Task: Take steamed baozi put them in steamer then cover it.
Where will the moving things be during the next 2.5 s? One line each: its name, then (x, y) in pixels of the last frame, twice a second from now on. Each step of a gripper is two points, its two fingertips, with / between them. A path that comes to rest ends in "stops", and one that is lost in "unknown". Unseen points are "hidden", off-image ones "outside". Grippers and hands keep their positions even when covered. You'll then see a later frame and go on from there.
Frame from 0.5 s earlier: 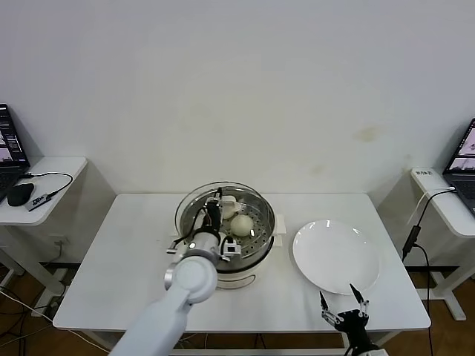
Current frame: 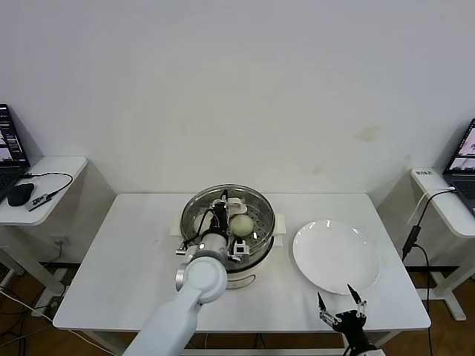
robot's left gripper: (227, 189)/(228, 192) (229, 193)/(230, 195) (228, 195)/(228, 197) (224, 189)/(227, 204) (213, 192)/(223, 216) (157, 214)/(190, 232)

